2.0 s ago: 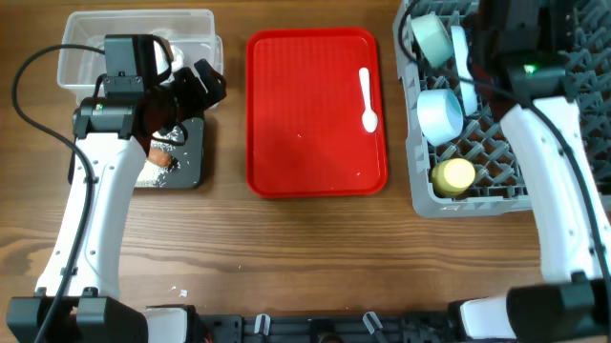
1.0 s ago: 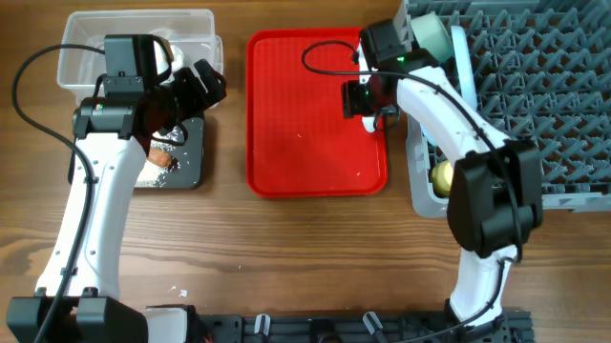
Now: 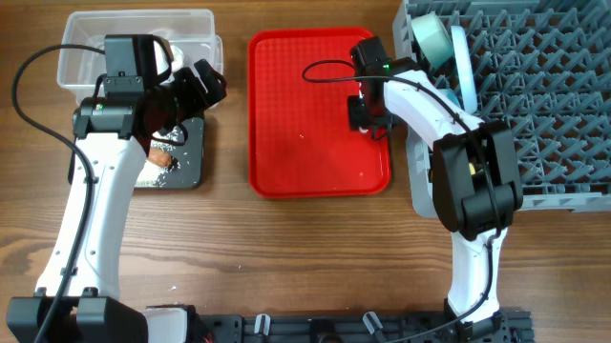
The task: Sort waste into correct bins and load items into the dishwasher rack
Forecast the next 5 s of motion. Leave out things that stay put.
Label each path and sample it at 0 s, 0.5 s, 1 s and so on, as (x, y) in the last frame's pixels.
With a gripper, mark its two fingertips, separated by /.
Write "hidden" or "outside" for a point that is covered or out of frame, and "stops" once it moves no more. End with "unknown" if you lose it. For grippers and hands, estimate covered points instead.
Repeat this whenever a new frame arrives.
white plastic spoon: (365, 102) (363, 103) (362, 105) (358, 117) (363, 140) (363, 140) (363, 140) (363, 140) (364, 140) (365, 128) (414, 101)
robot's right gripper: (358, 123)/(376, 122) (361, 123)/(375, 122) (356, 126)/(370, 125) (362, 88)/(378, 87) (363, 90)/(381, 88) (361, 129)/(383, 126) (358, 146)/(377, 142) (359, 144)/(370, 141) (364, 145)/(366, 145) (364, 149)/(367, 149) (407, 102)/(410, 102)

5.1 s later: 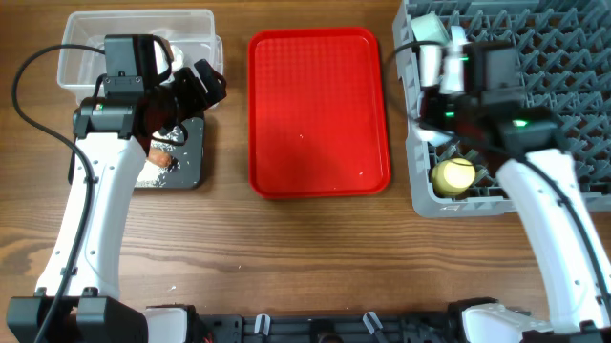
white plastic spoon: (430, 93) (496, 134) (522, 152) (521, 157) (520, 161) stops
robot's right gripper: (435, 101)/(438, 101) (522, 136)/(524, 139) (509, 141)/(515, 154) (495, 100)/(527, 142) (454, 143)/(499, 156) (465, 139)/(522, 140) (447, 163)/(499, 160) (436, 176)/(487, 170) (420, 181)/(469, 170) (409, 185)/(456, 170) (409, 185)/(456, 170)

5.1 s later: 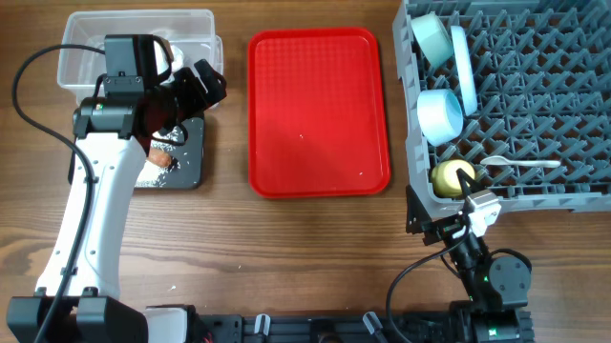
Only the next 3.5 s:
robot's left gripper: (184, 106)/(223, 81) (164, 89)/(208, 67) (138, 152)/(186, 143) (139, 175)/(187, 168) (150, 186)/(195, 177) stops

